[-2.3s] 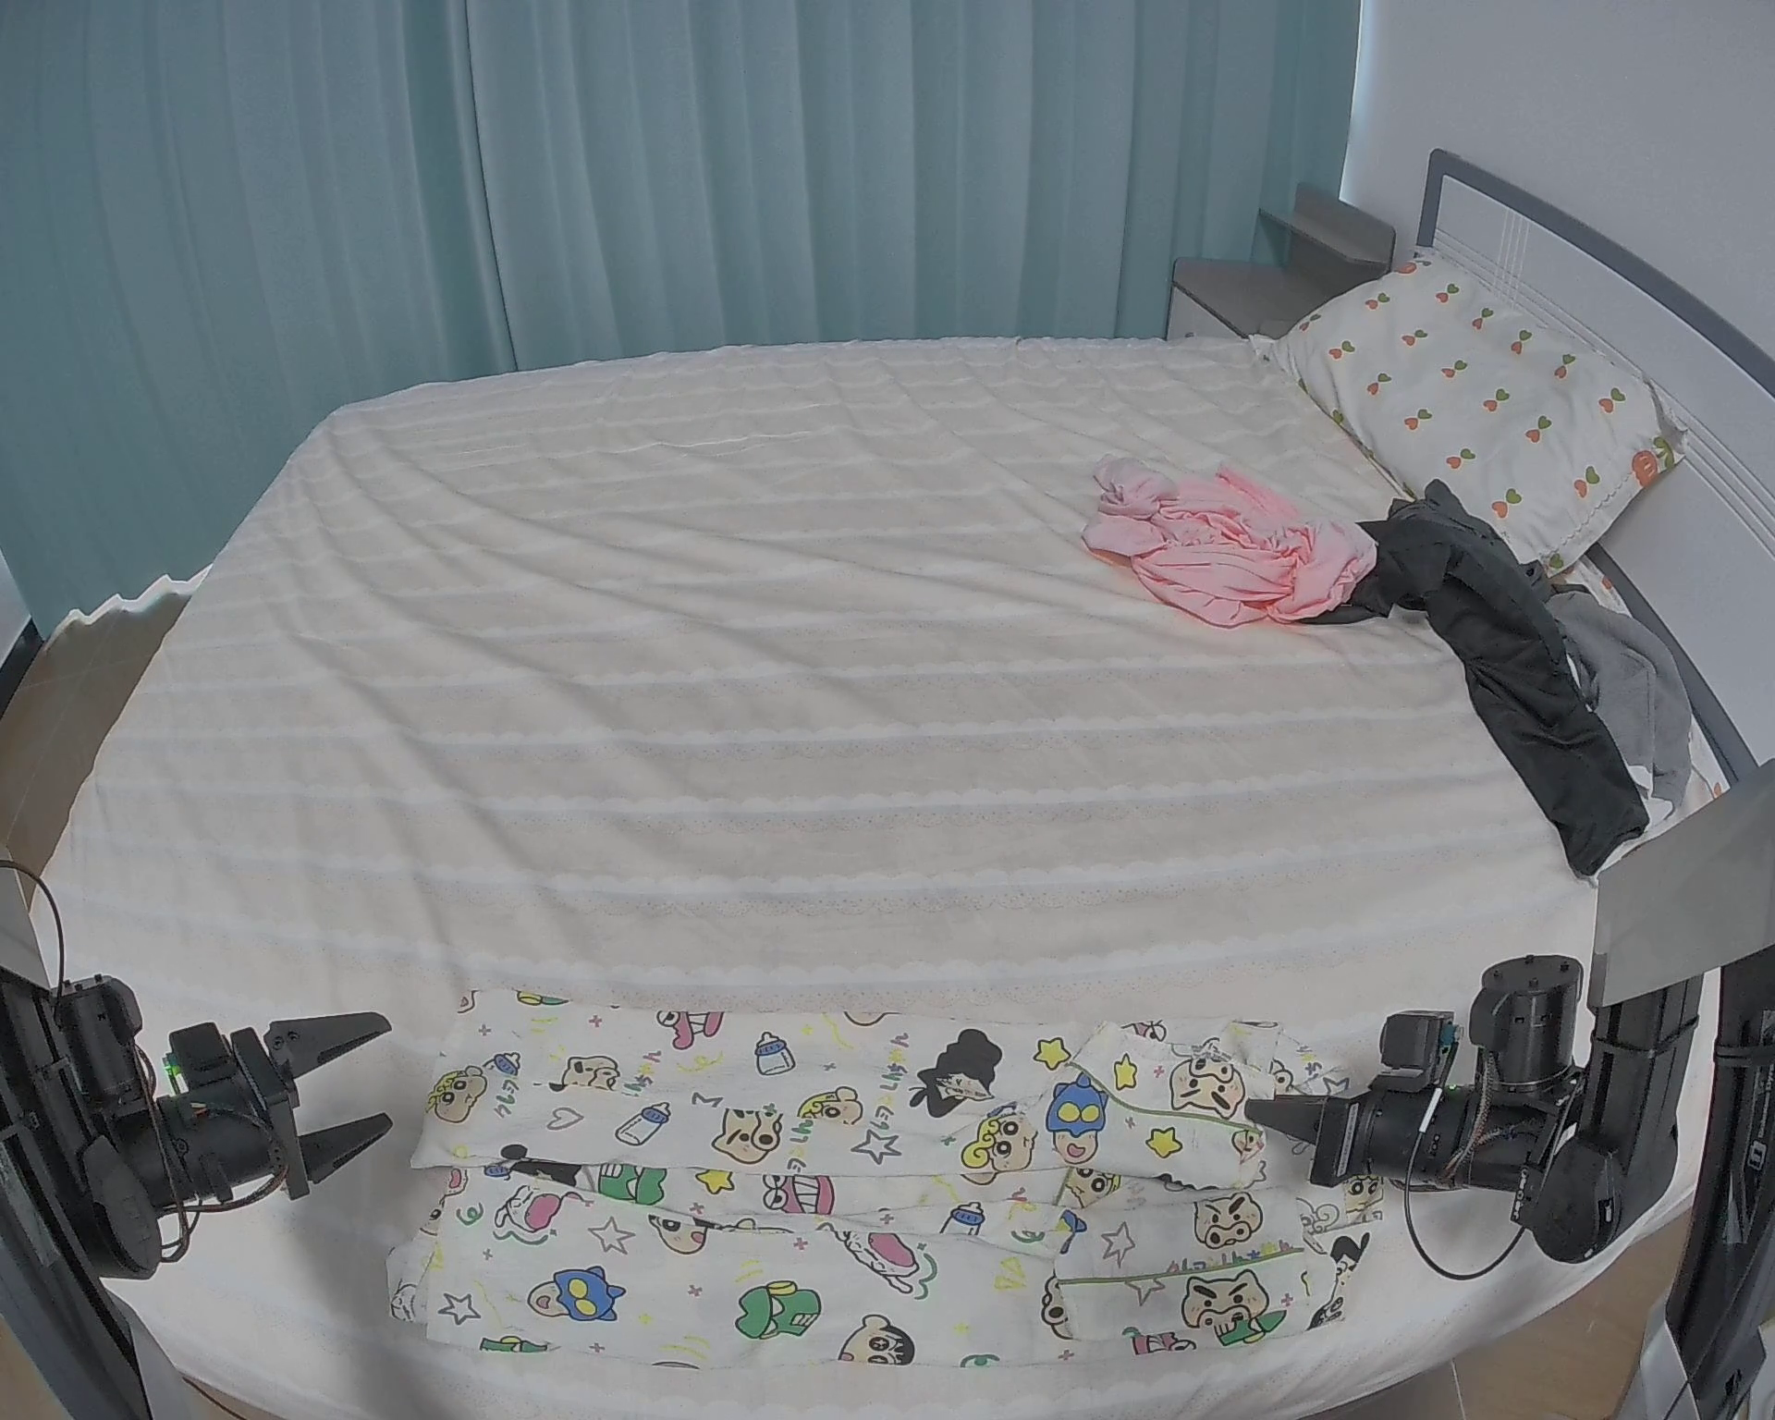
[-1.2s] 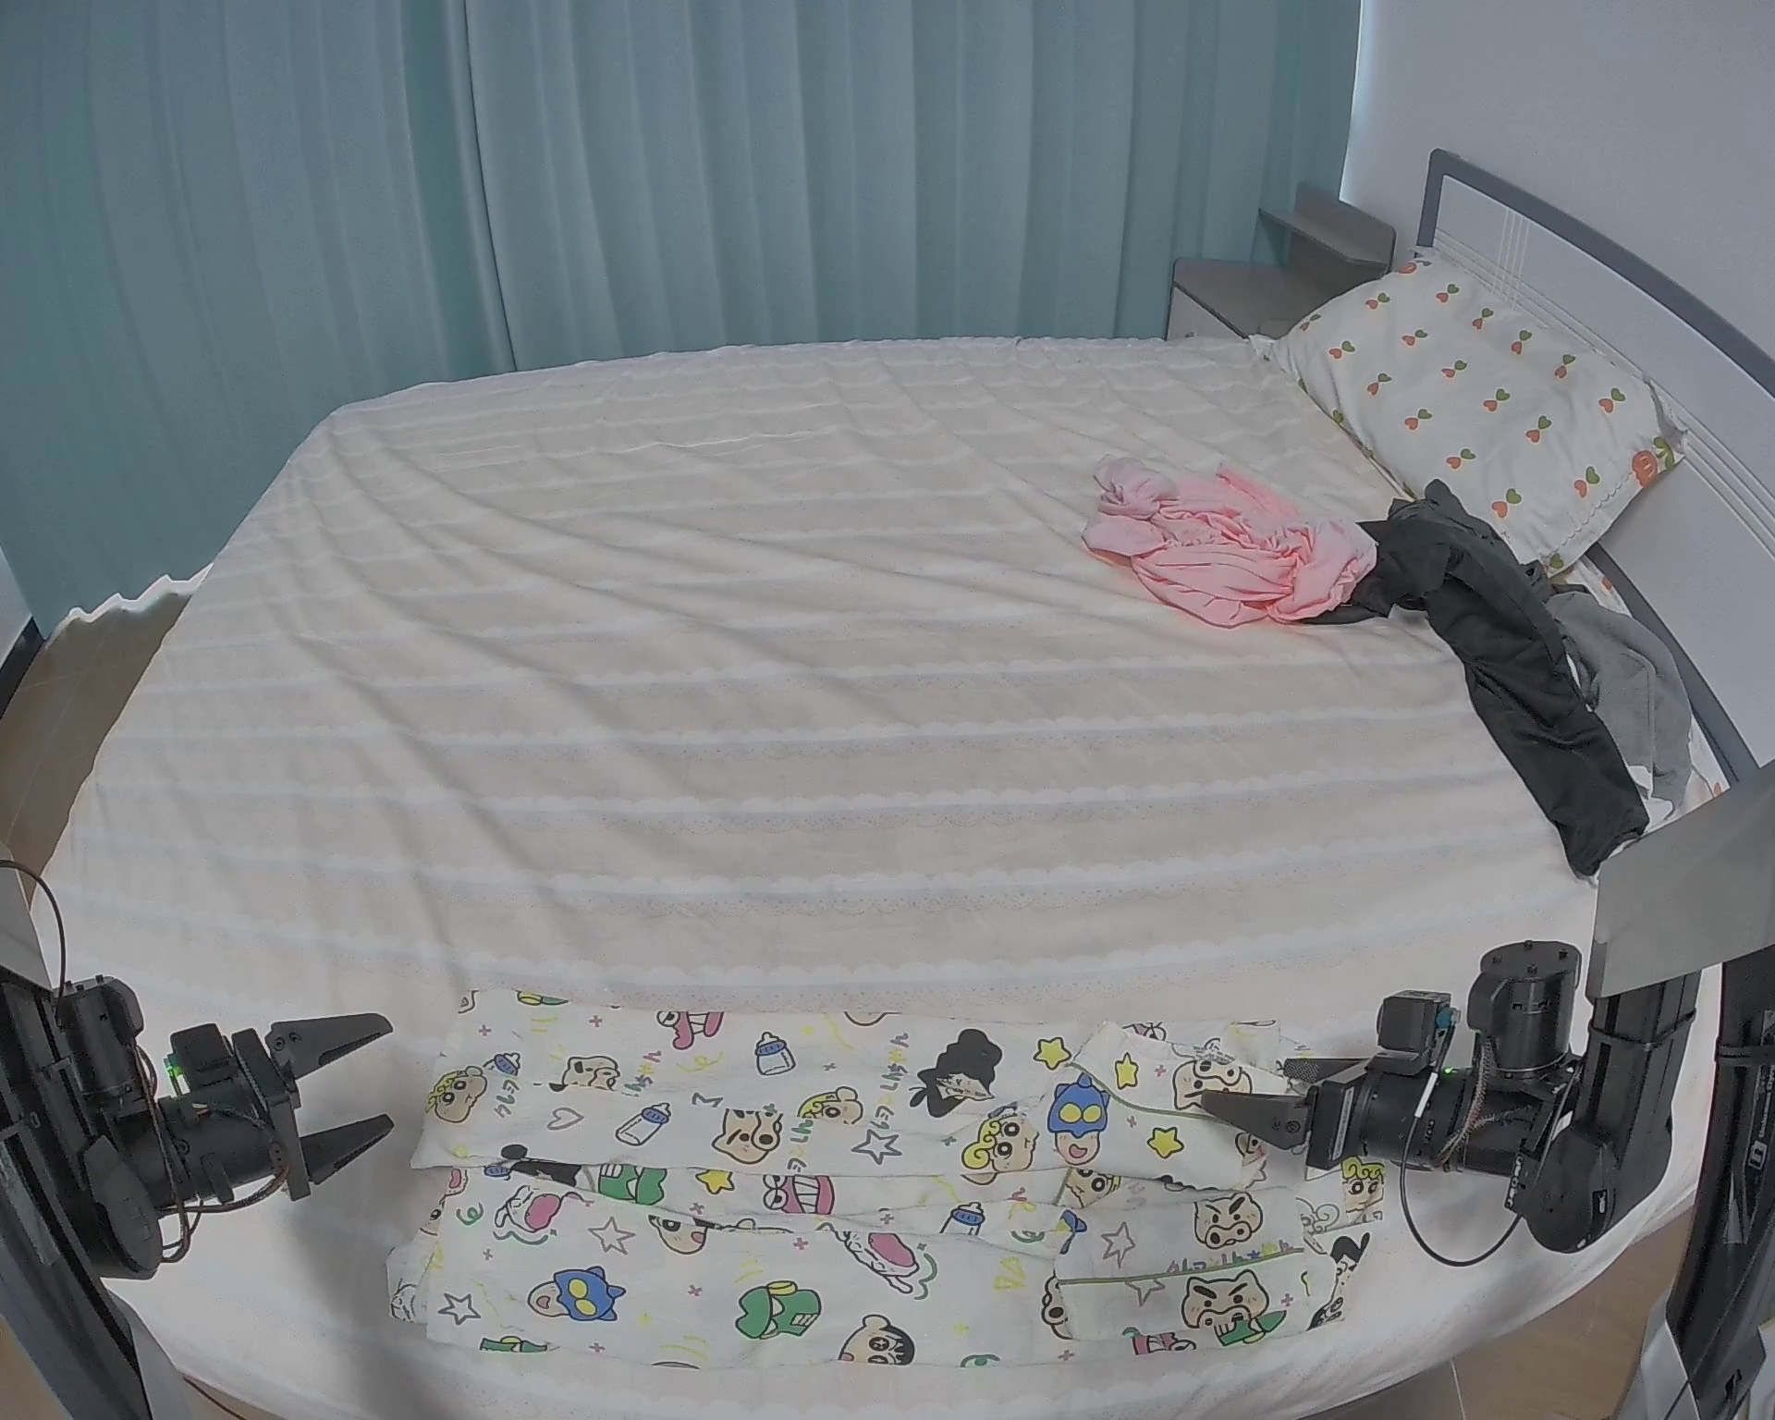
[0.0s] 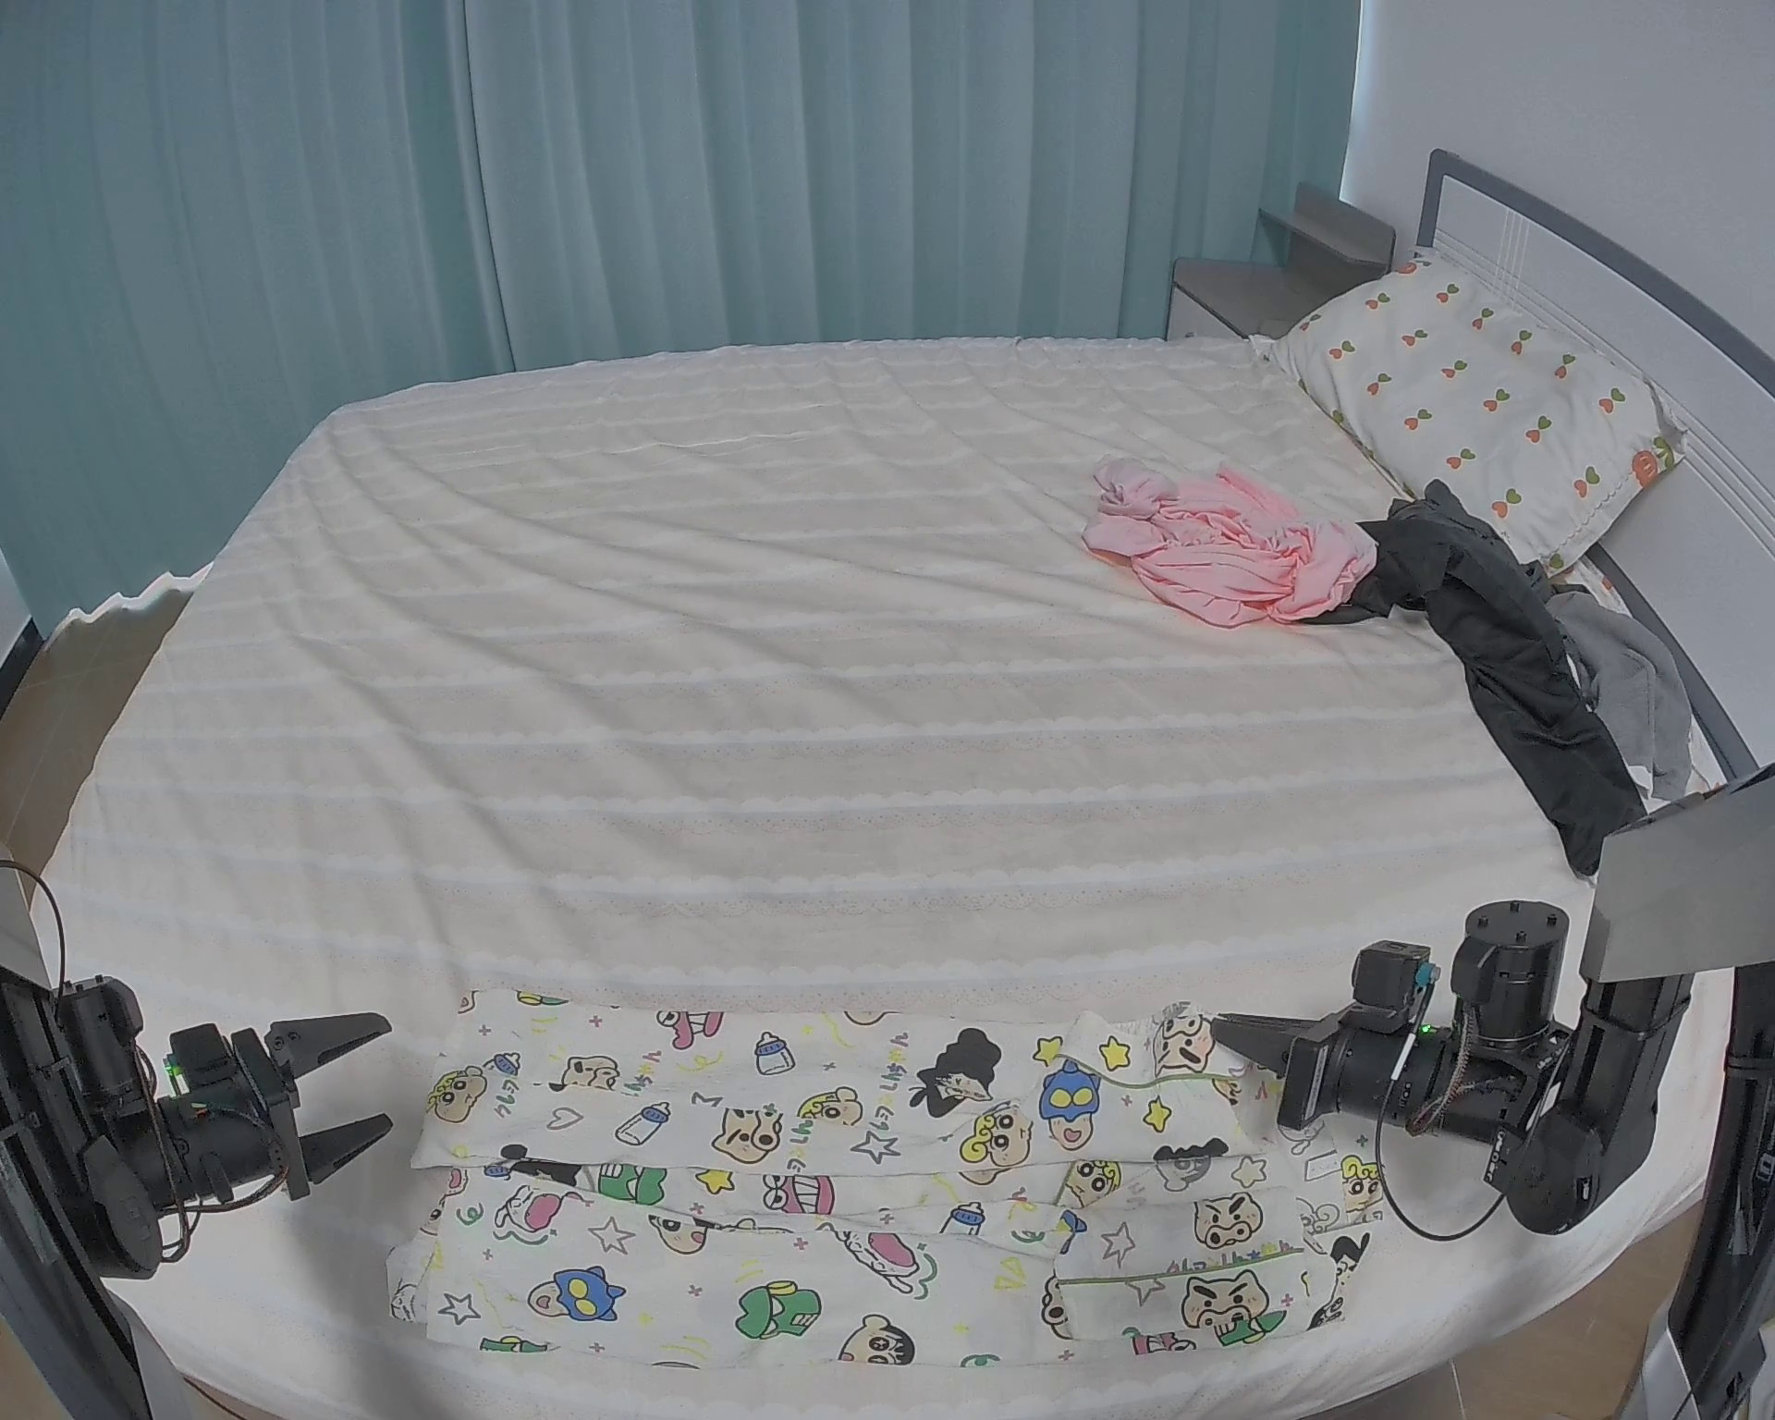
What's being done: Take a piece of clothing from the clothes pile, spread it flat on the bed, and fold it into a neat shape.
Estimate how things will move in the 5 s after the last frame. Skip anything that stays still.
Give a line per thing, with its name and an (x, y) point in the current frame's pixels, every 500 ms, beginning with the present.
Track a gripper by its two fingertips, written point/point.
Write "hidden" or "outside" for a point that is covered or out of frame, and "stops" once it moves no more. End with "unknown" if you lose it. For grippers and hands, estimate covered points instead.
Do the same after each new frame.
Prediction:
robot's left gripper: (386, 1118)/(382, 1024) (386, 1119)/(382, 1024) (386, 1119)/(382, 1024) (386, 1120)/(382, 1025) (386, 1120)/(382, 1025) (386, 1120)/(382, 1025) (381, 1108)/(389, 1015) (435, 1023)/(488, 939) (426, 978)/(514, 940) (465, 1014)/(545, 980) (491, 991)/(494, 989)
robot's right gripper: (1217, 1025)/(1221, 1023) (1238, 1025)/(1244, 1023) (1181, 972)/(1270, 955) (1032, 1008)/(1138, 973) (1038, 1042)/(1076, 1027) (1034, 1041)/(1040, 1039) (1007, 1050)/(1112, 1006) (1135, 1044)/(1228, 1029) (1185, 1084)/(1267, 1075) (1188, 1099)/(1269, 1088) (1184, 1109)/(1265, 1096)

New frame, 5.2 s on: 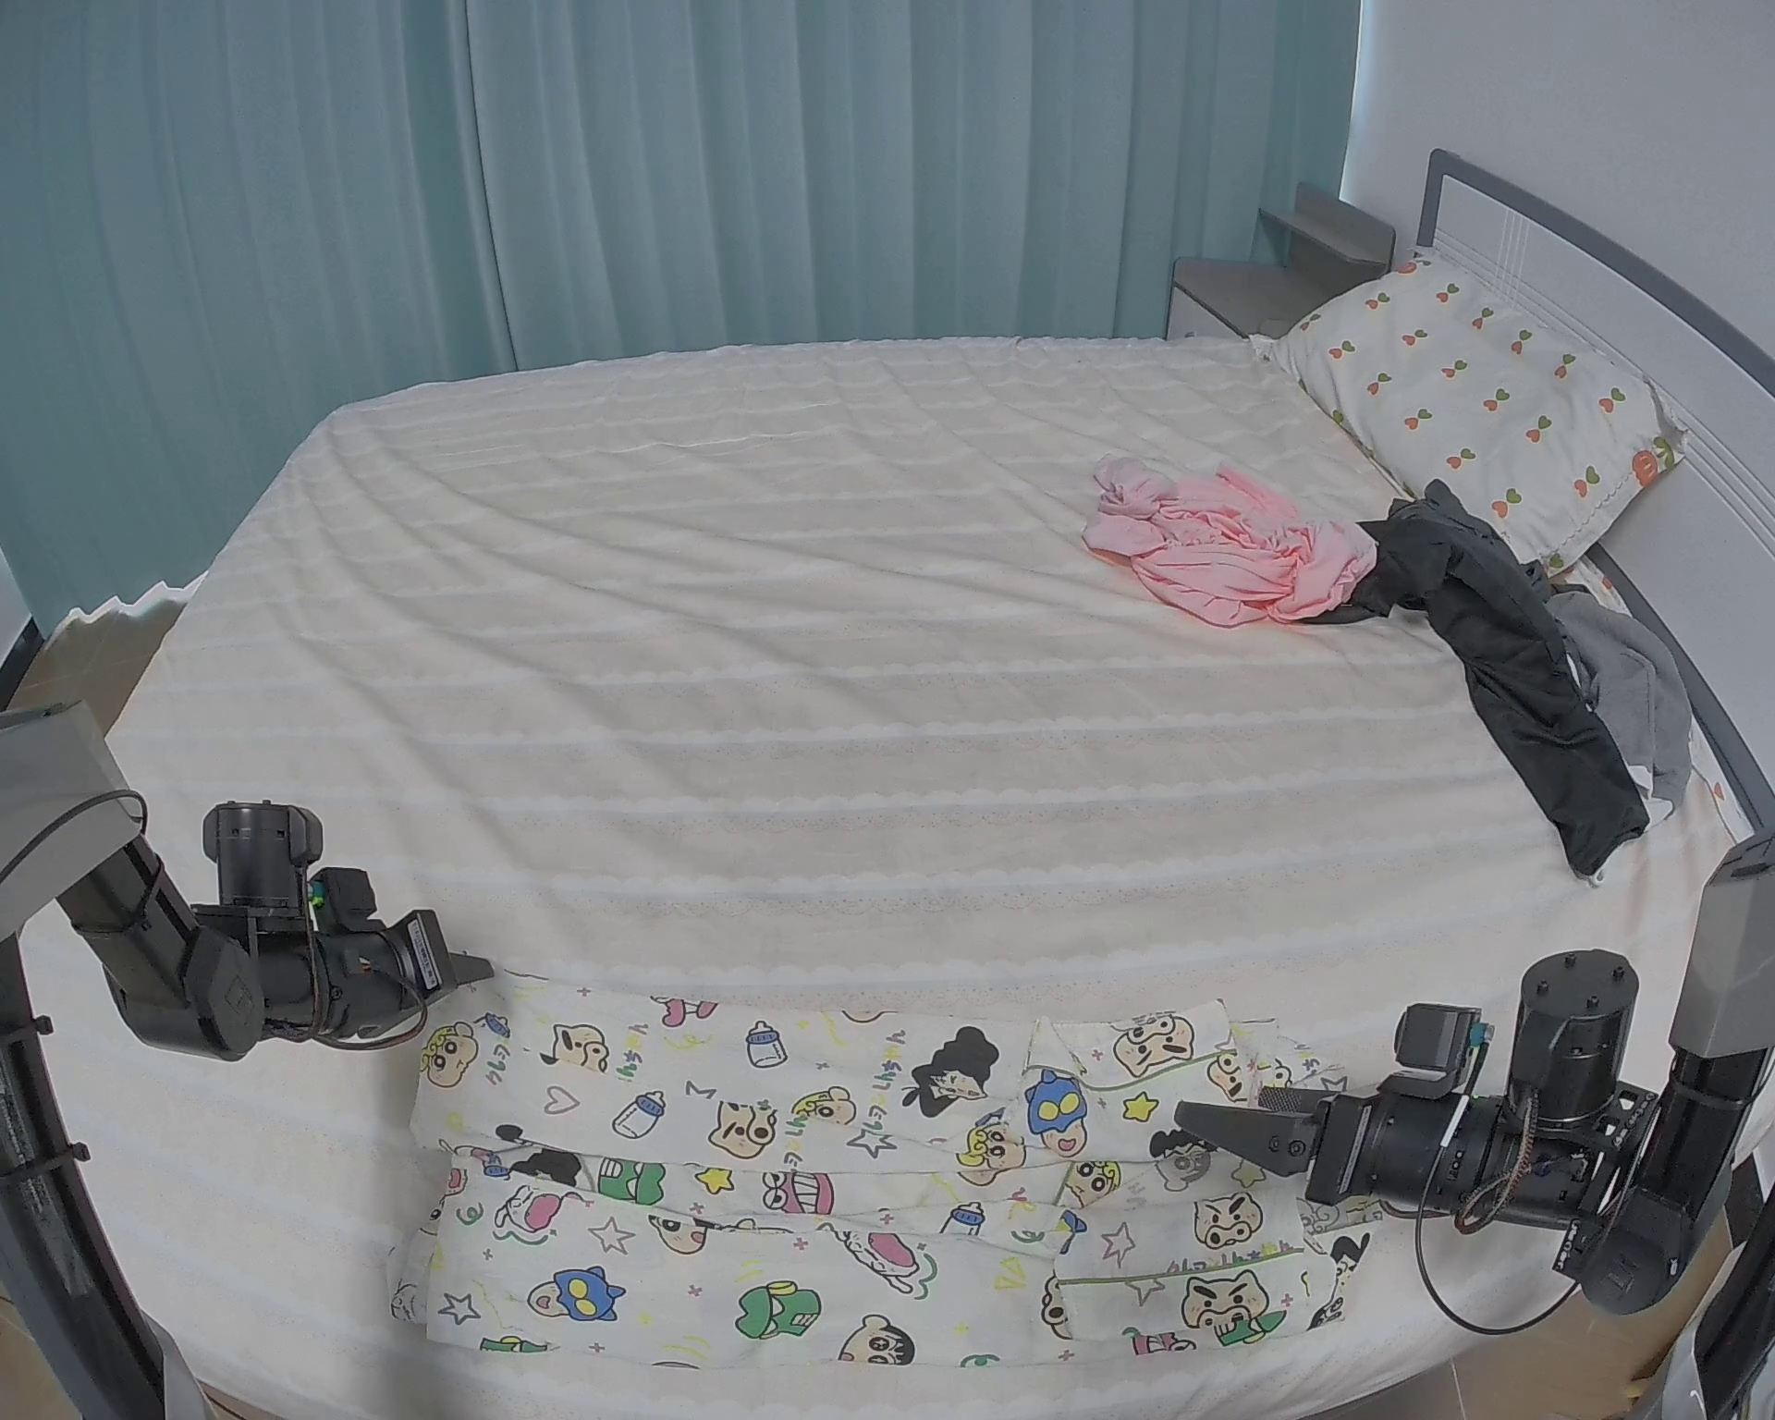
white cartoon-print pajama shirt: (874, 1176) (868, 1170) (869, 1173) (871, 1178) (871, 1179) (871, 1179) (869, 1179) (865, 1175) (854, 1165) stops
robot's left gripper: (483, 970)/(486, 968) (482, 928)/(485, 926) (484, 945)/(487, 943) (448, 991)/(512, 952) (419, 1026)/(496, 1015) (438, 1039)/(514, 1033) (465, 1032)/(469, 1031) (452, 1002)/(455, 1002) (443, 916)/(446, 916) (445, 852)/(448, 851) (462, 901)/(466, 900)
robot's right gripper: (1183, 1110)/(1265, 1097) (1182, 1114)/(1262, 1101) (1180, 1119)/(1260, 1105) (1180, 1125)/(1260, 1110) (1178, 1129)/(1259, 1114) (1174, 1138)/(1255, 1122) (1173, 1140)/(1254, 1124) (1173, 1138)/(1255, 1123) (1174, 1138)/(1255, 1122) (1174, 1138)/(1255, 1123) (1163, 1150)/(1244, 1131)

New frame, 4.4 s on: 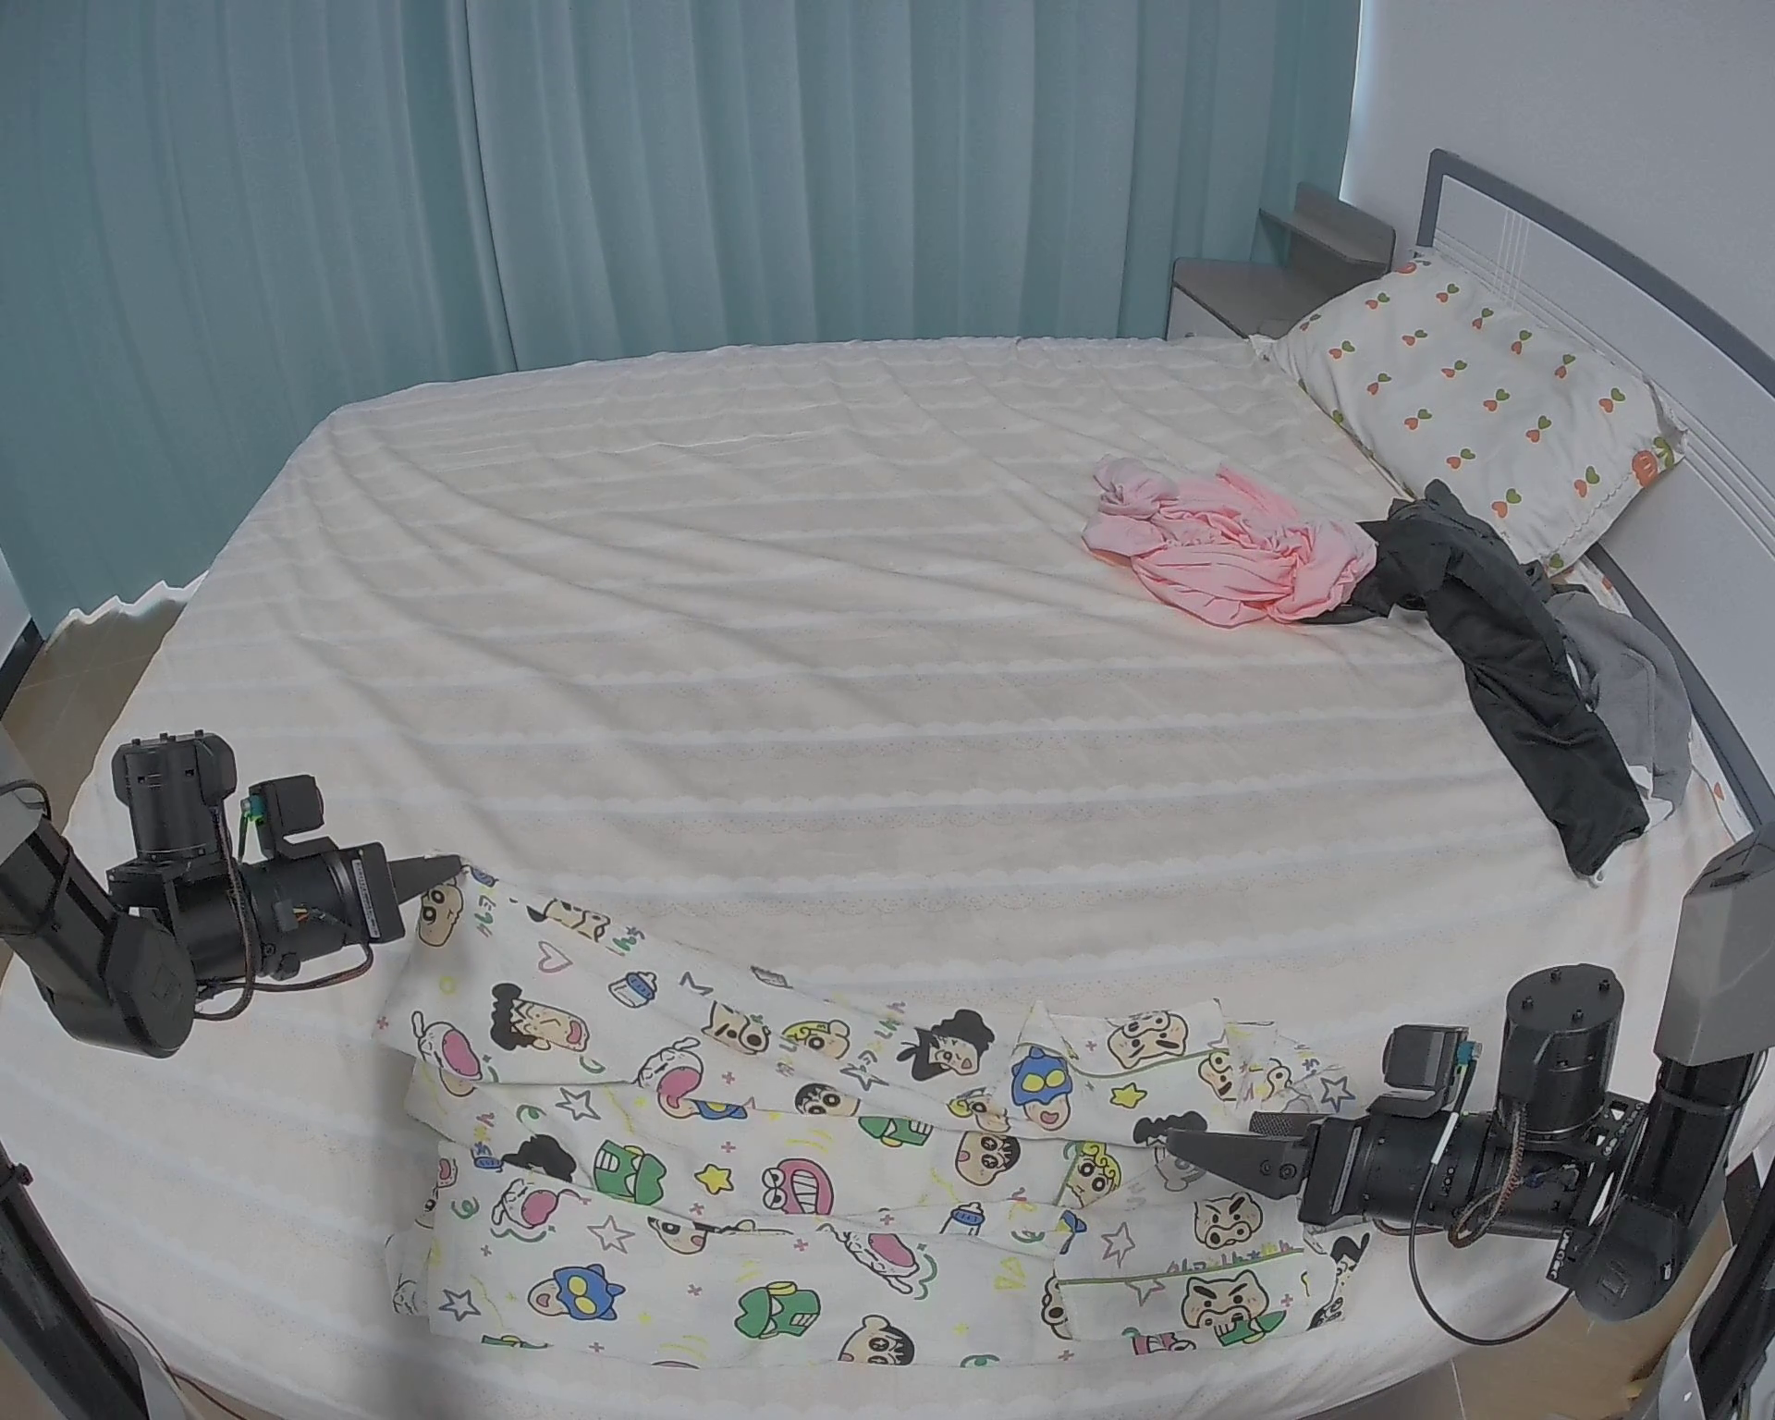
white cartoon-print pajama shirt: (843, 1154) (845, 1157) (847, 1162) (869, 1183) (876, 1191) (876, 1193) (875, 1193) (874, 1193) (874, 1193) (872, 1193) (857, 1192)
robot's left gripper: (449, 863)/(453, 862) (459, 890)/(463, 890) (441, 937)/(445, 937) (440, 1058)/(444, 1059) (435, 1145)/(439, 1146) (436, 1153)/(440, 1154) (412, 1138)/(416, 1138) (382, 1119)/(459, 1129) (426, 1129)/(515, 1149) (483, 1167)/(496, 1170) (454, 1142)/(459, 1142)

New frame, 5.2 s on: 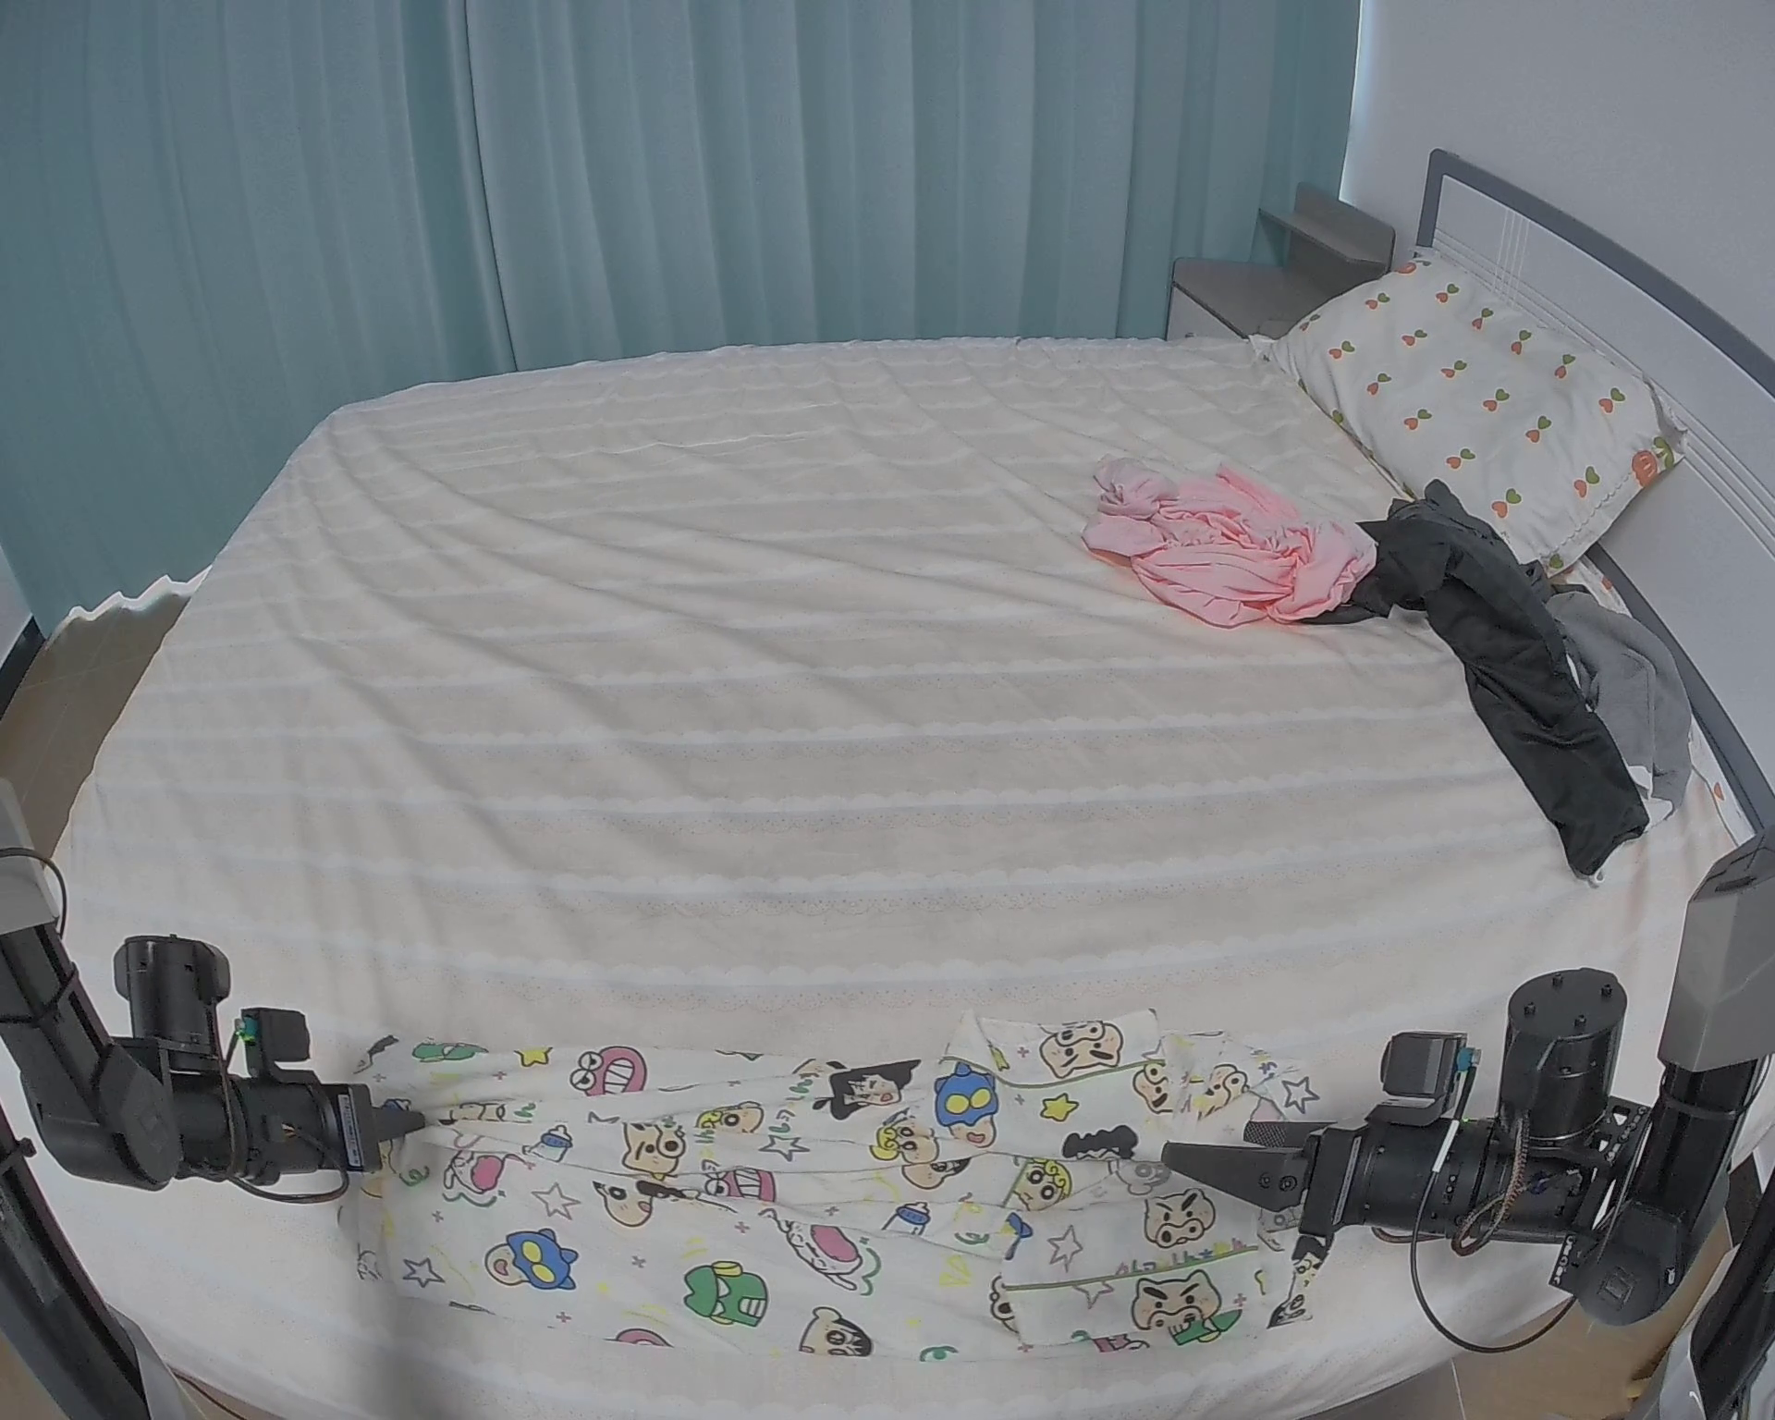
white cartoon-print pajama shirt: (829, 1190) (732, 1170) (566, 1134) (576, 1133) (612, 1133) (671, 1142) (707, 1149) (712, 1152) (718, 1141) (724, 1108) (778, 1099)
robot's left gripper: (413, 1119)/(418, 1119) (299, 1063)/(304, 1062) (147, 985)/(150, 983) (183, 971)/(187, 969) (386, 983)/(392, 981) (680, 996)/(689, 994) (765, 1024)/(792, 1015) (710, 1045)/(859, 988) (625, 1111)/(762, 1045) (580, 1106)/(688, 1025) (547, 1109)/(645, 1021)
robot's right gripper: (1170, 1150)/(1250, 1131) (1171, 1148)/(1251, 1130) (1171, 1148)/(1251, 1130) (1171, 1148)/(1251, 1130) (1172, 1148)/(1252, 1130) (1174, 1147)/(1254, 1129) (1175, 1146)/(1254, 1129) (1175, 1147)/(1254, 1129) (1173, 1152)/(1252, 1133) (1166, 1159)/(1246, 1139) (1071, 1077)/(1151, 1072)

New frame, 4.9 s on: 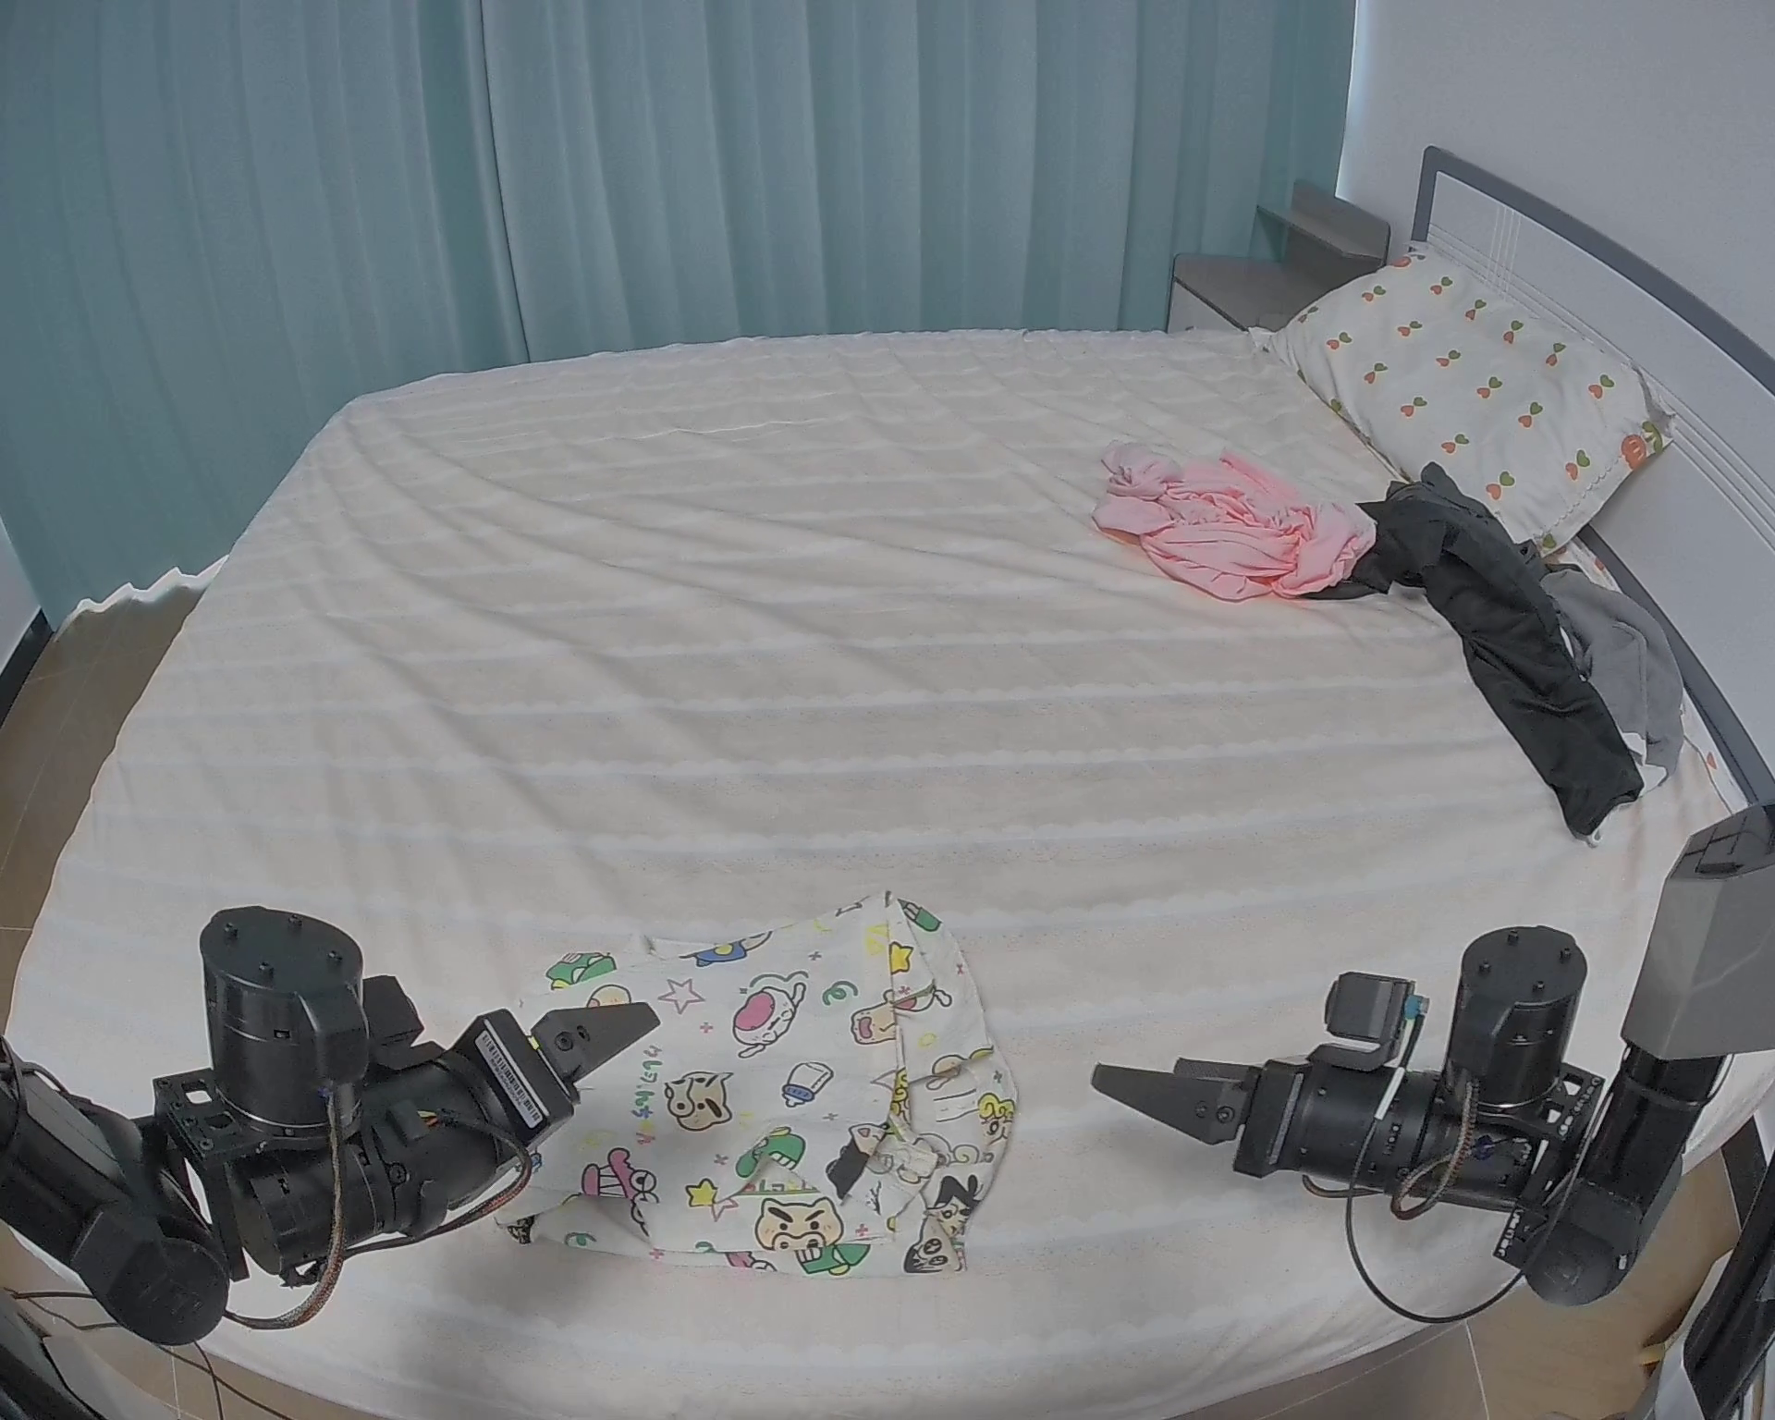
white cartoon-print pajama shirt: (763, 1098) (838, 1104) (840, 1115) stops
robot's left gripper: (549, 1106)/(647, 1018) (544, 1127)/(642, 1042) (545, 1130)/(643, 1045) (544, 1130)/(640, 1045) (542, 1132)/(638, 1048) (540, 1142)/(637, 1059) stops
robot's right gripper: (1101, 1076)/(1180, 1071) (972, 1097)/(1060, 1089) (948, 1126)/(1038, 1121) (945, 1147)/(975, 1144) (989, 1154)/(994, 1153) (1047, 1160)/(1052, 1159) (1074, 1171)/(1079, 1171) (1025, 1104)/(1116, 1086) (964, 973)/(1061, 973) (934, 1013)/(1031, 1009) (956, 1019)/(990, 1019)

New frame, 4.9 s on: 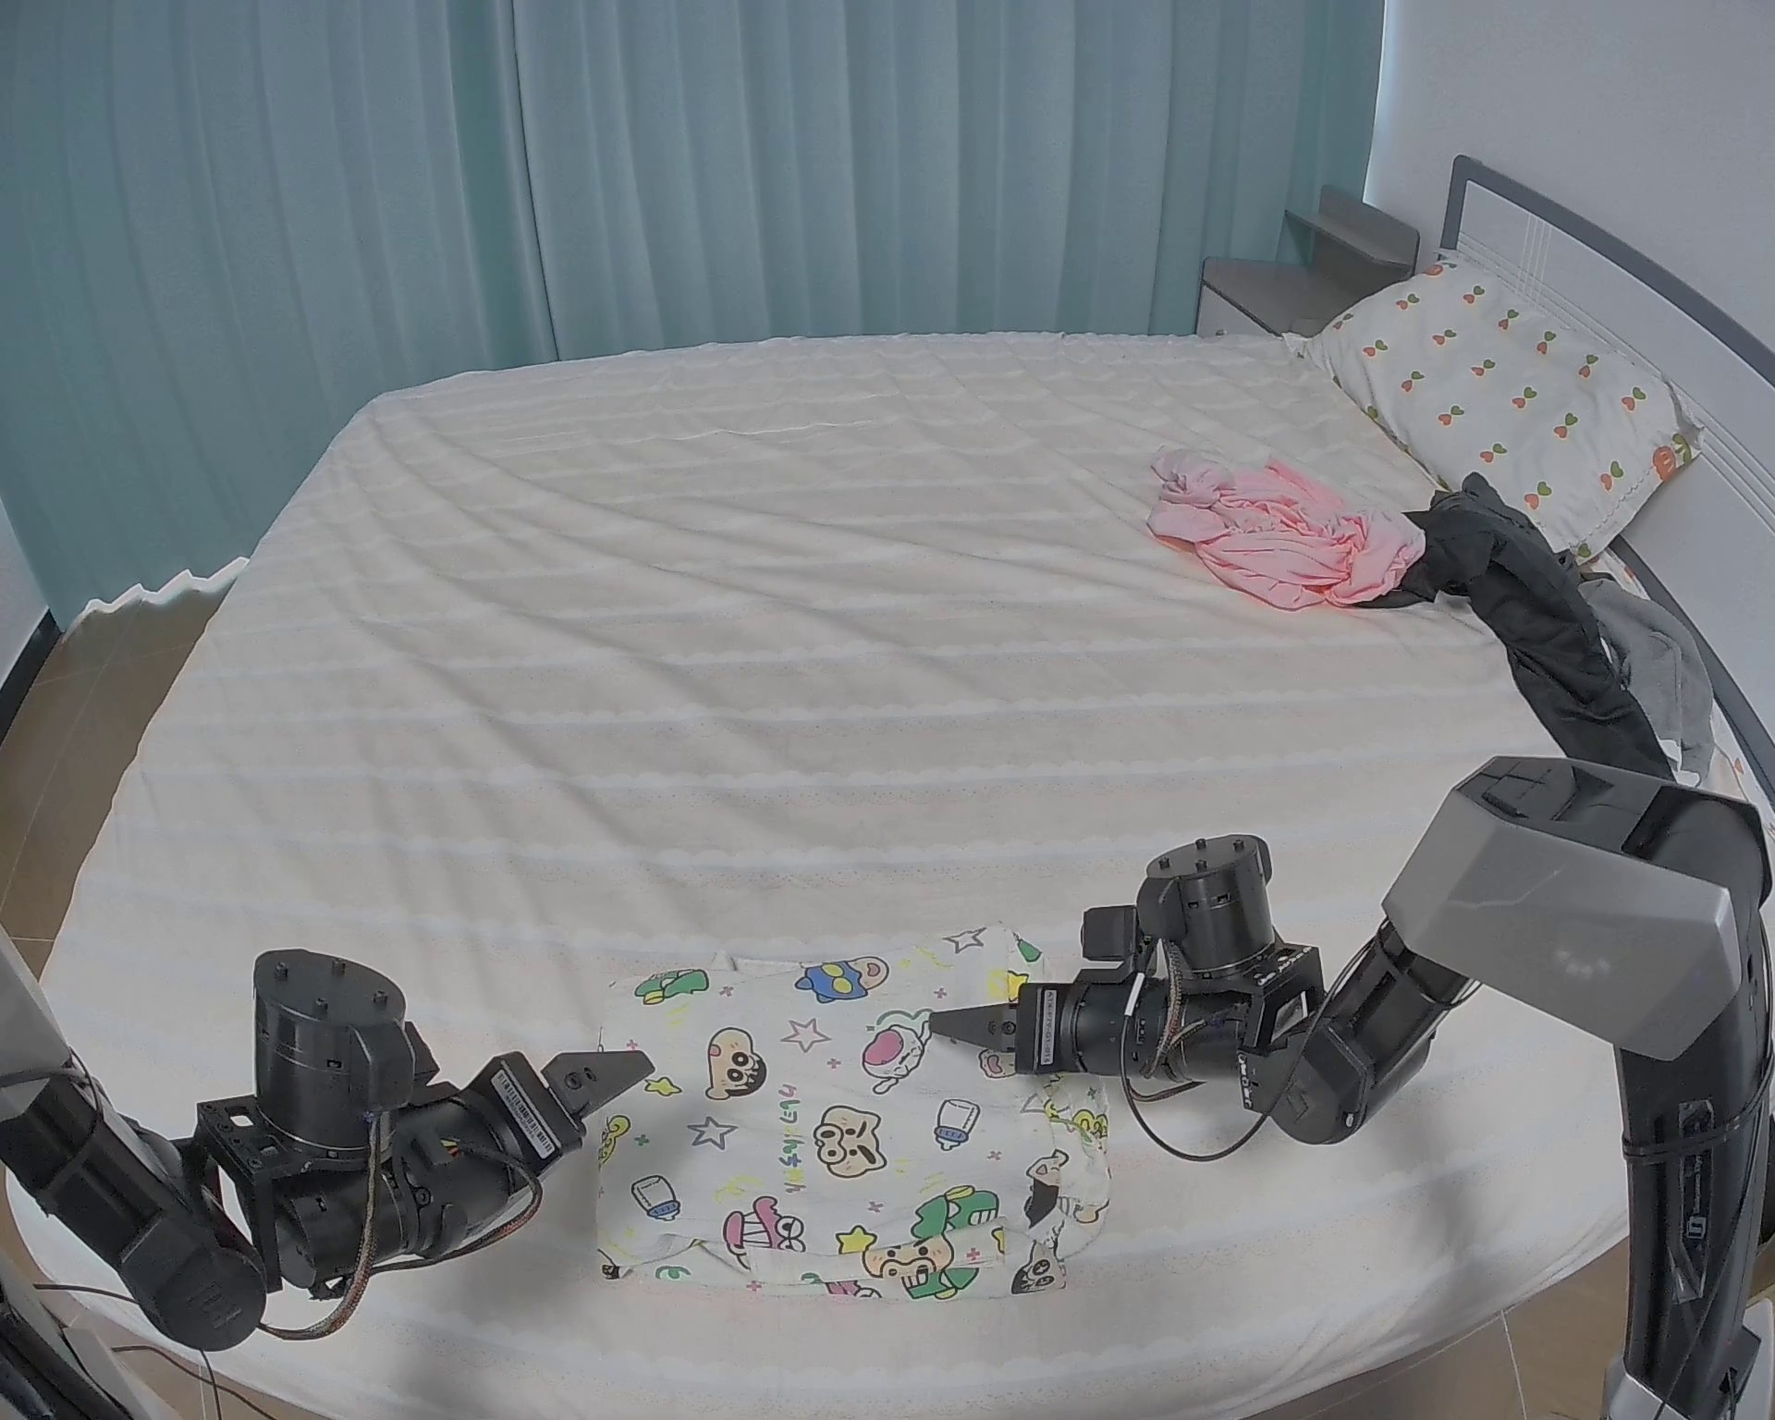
robot's left gripper: (547, 1150)/(643, 1066) (547, 1150)/(643, 1066) (553, 1159)/(649, 1076) (563, 1168)/(660, 1087) (563, 1169)/(660, 1088) (563, 1169)/(659, 1088) (562, 1168)/(659, 1087) (562, 1168)/(659, 1086) (547, 1143)/(655, 1089) (580, 1140)/(686, 1110) (629, 1136)/(730, 1107)
robot's right gripper: (935, 1019)/(1008, 1018) (991, 1011)/(995, 1011) (1047, 970)/(1051, 970) (998, 996)/(1092, 996) (965, 1121)/(1063, 1099) (956, 1218)/(1055, 1186) (1029, 1249)/(1033, 1247) (1072, 1251)/(1076, 1250) (1048, 1249)/(1136, 1209) (1055, 1161)/(1150, 1143) (996, 1116)/(1091, 1115)

